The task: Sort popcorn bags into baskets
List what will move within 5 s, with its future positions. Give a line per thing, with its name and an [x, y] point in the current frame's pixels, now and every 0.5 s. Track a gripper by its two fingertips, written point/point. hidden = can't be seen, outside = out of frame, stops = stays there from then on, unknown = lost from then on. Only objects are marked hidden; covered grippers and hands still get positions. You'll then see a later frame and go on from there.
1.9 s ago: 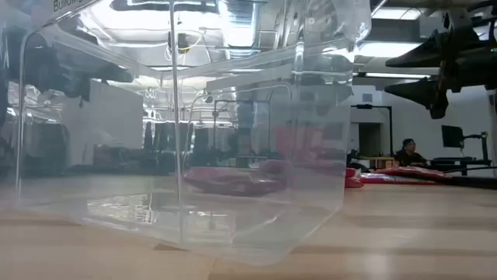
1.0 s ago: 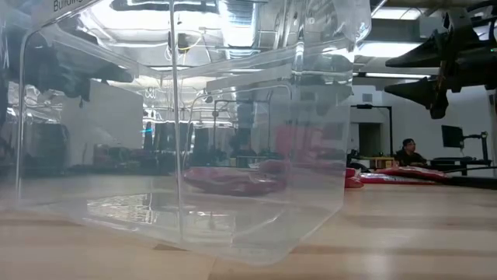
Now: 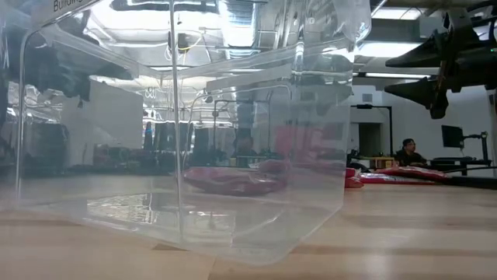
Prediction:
red popcorn bag: [304, 169] [304, 169] [304, 169] [304, 169] [304, 169] [305, 168] [306, 165] [308, 162] [301, 126] [242, 16] hidden
robot's left gripper: [139, 100]/[136, 82] [140, 100]/[142, 81] [136, 90]/[138, 69] [192, 74]/[203, 57] [266, 139]/[276, 124] [280, 166]/[292, 159] [286, 180]/[297, 172] [290, 173]/[291, 173] [287, 116]/[288, 116] [245, 29]/[245, 29] outside
robot's right gripper: [387, 67]/[386, 92] [387, 49]/[384, 77] [387, 48]/[390, 74] [384, 61]/[391, 81] [384, 84]/[393, 102] [384, 84]/[393, 103] [384, 85]/[393, 103] [384, 85]/[393, 104] [384, 86]/[394, 104] stops

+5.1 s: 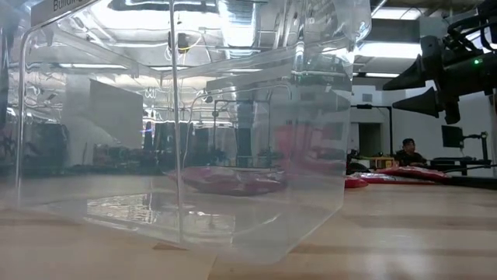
red popcorn bag: hidden [156, 25] [162, 61] [168, 100] [172, 170] [172, 184] stops
red popcorn bag: [322, 181] [322, 181] [322, 181] [322, 181] [322, 181] [322, 181] [322, 181] [322, 181] [322, 181] [326, 181] [334, 182]
robot's left gripper: outside [226, 17]/[225, 17] [224, 81]/[222, 80] [225, 88]/[217, 82] [233, 66]/[211, 43] [247, 80]/[247, 75] [240, 131]/[242, 132] [201, 144]/[216, 141] [196, 173]/[214, 165] [214, 195]/[231, 184] [227, 193]/[227, 193]

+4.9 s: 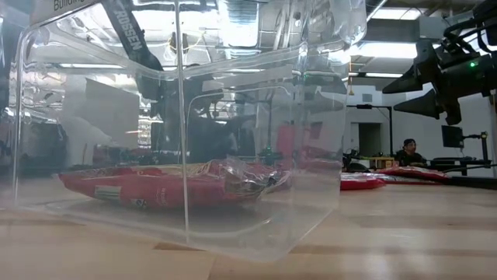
clear plastic bin: [180, 122] [180, 122] [180, 122] [180, 122] [180, 122] [181, 119] [199, 115] [221, 110] [230, 108] stops
red popcorn bag: [172, 184] [172, 184] [172, 184] [172, 184] [172, 184] [170, 184] [187, 183] [209, 182] [217, 182] stops
red popcorn bag: [238, 176] [242, 167] [245, 132] [237, 45] [236, 9] [203, 20] [210, 34] [230, 46] [243, 62] [272, 81] [294, 103]
robot's left gripper: [226, 196]/[227, 196] [236, 151]/[236, 151] [238, 90]/[238, 90] [233, 9]/[233, 9] outside outside outside outside outside [281, 21]/[281, 21] [287, 44]/[287, 44]

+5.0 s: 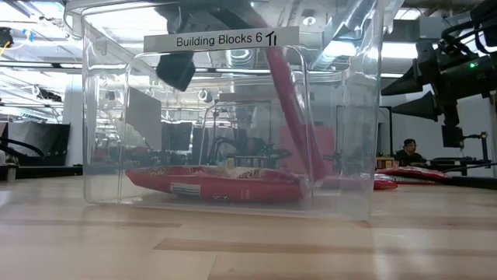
clear plastic bin: [230, 108] [191, 107] [162, 105] stops
red popcorn bag: [218, 184] [189, 183] [163, 181] stops
red popcorn bag: [294, 103] [252, 115] [229, 127] [206, 146] [183, 166] [179, 170] stops
red popcorn bag: hidden hidden [253, 178] [253, 178] [253, 178] [253, 178] [253, 178] [253, 178] [253, 177] [251, 163] [240, 116]
red popcorn bag: [342, 181] [342, 181] [342, 181] [342, 181] [342, 181] [342, 181] [342, 181] [342, 181] [345, 181] [349, 181] [353, 182]
robot's left gripper: [287, 44]/[287, 44] [249, 66]/[249, 66] [226, 71]/[233, 63] [200, 39]/[205, 30] [171, 44]/[177, 35] [176, 83]/[196, 62] [210, 136]/[228, 115] [228, 182]/[249, 162] [234, 194]/[241, 188] [249, 164]/[249, 164] [246, 109]/[246, 109]
robot's right gripper: [381, 96]/[392, 112] [381, 96]/[392, 111] [380, 104]/[392, 118] [378, 109]/[389, 122] [368, 104]/[379, 110] [349, 147]/[369, 152] [337, 149]/[358, 159] [324, 131]/[341, 142] stops

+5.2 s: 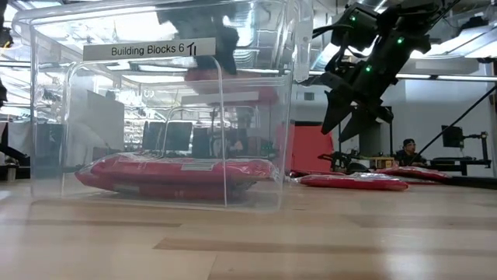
red popcorn bag: [231, 87] [163, 13] [186, 59] [186, 75] [186, 85] [194, 119] [185, 152] stops
robot's left gripper: [238, 76]/[238, 76] outside [221, 41]/[221, 41] [226, 56]/[226, 56] [229, 71]/[229, 71] [233, 78]/[231, 72] [240, 73]/[239, 60] [239, 115]/[246, 105] [230, 140]/[245, 135] [234, 145]/[249, 138] [223, 140]/[238, 133]
robot's right gripper: [324, 133]/[341, 141] [323, 133]/[341, 140] [324, 133]/[342, 141] [324, 133]/[342, 141] [325, 134]/[342, 141] [325, 134]/[342, 141] [325, 132]/[342, 139] [331, 115]/[349, 124] [332, 121]/[350, 128] [306, 129]/[314, 131] [282, 160]/[282, 160]

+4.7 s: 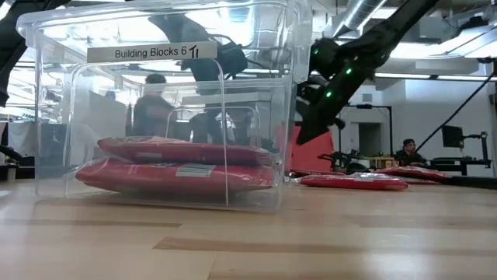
red popcorn bag: [353, 182] [353, 182] [362, 183] [363, 183] [363, 183] [363, 183] [365, 183] stops
red popcorn bag: hidden hidden [266, 178] [266, 178] [266, 178] [266, 178] [260, 167] [250, 152] hidden hidden hidden
robot's left gripper: [230, 145]/[245, 138] [219, 140]/[234, 134] [212, 152]/[227, 145] [220, 166]/[236, 158] [227, 179]/[244, 167] [230, 179]/[239, 174] [237, 162]/[237, 162] [242, 105]/[242, 105] [233, 61]/[233, 61] [190, 122]/[200, 116] [196, 177]/[212, 168]
robot's right gripper: [296, 143]/[297, 143] [278, 172]/[279, 172] [273, 148]/[274, 149] [284, 130]/[285, 130] [289, 150]/[289, 150] [289, 151]/[290, 151] [290, 144]/[291, 144] [303, 107]/[305, 108] [305, 111]/[307, 112] [289, 141]/[298, 147] [281, 151]/[291, 159]

